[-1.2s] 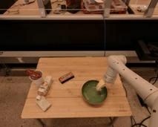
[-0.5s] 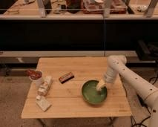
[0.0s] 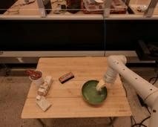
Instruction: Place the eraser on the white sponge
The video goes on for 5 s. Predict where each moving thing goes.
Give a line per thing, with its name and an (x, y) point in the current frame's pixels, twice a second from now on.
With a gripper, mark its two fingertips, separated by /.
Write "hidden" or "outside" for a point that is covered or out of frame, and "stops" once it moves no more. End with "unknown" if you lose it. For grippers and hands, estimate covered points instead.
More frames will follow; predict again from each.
robot's right gripper: (110, 87)/(98, 90) (110, 87)/(98, 90) (110, 87)/(98, 90) (102, 73)/(92, 80) (84, 64)/(77, 75) (82, 63)/(77, 75) (80, 64)/(79, 78) (76, 65)/(77, 78) (67, 68)/(70, 81) (66, 73)/(69, 83) (66, 77)/(67, 80)

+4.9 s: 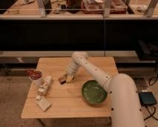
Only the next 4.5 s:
black eraser with orange label: (66, 79) (64, 79) (63, 79) (62, 79) (59, 84) (51, 92) (42, 101) (38, 104) (40, 103) (41, 104)
robot's right gripper: (66, 76)/(67, 80) (63, 78)/(65, 80) (63, 78)/(64, 80) (63, 78)/(64, 80) (59, 82)/(60, 85) (58, 97)/(59, 100) (42, 106)/(44, 109) (39, 101)/(41, 104) (39, 100)/(41, 104) (39, 96)/(48, 108)

